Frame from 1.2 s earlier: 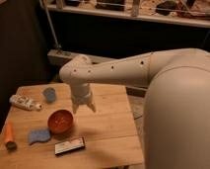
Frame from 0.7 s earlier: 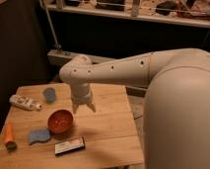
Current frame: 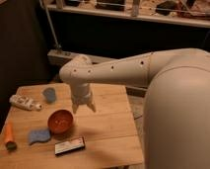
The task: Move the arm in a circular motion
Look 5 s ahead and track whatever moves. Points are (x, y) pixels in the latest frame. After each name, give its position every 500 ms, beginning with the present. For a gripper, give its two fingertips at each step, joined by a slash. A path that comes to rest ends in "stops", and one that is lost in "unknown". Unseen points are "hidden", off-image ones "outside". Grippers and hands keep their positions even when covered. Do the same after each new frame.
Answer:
robot's right gripper: (74, 111)/(94, 109) (74, 111)/(94, 109) (74, 111)/(94, 109) (74, 111)/(94, 109) (74, 111)/(94, 109) (73, 110)/(94, 107) (76, 114)/(98, 113) (90, 117)/(111, 119) (106, 104)/(125, 108) (95, 91)/(113, 92) (77, 94)/(95, 90)

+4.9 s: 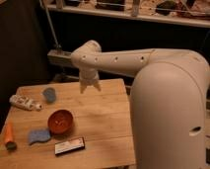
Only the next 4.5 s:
robot's right gripper: (80, 92)/(98, 89) (67, 108)/(85, 99) (78, 121)/(97, 113) (97, 114)/(116, 111) (102, 95)/(120, 95) (84, 87)/(102, 84) (65, 107)/(84, 98) (73, 122)/(93, 114) (100, 113)/(119, 110) (101, 95)/(119, 93)

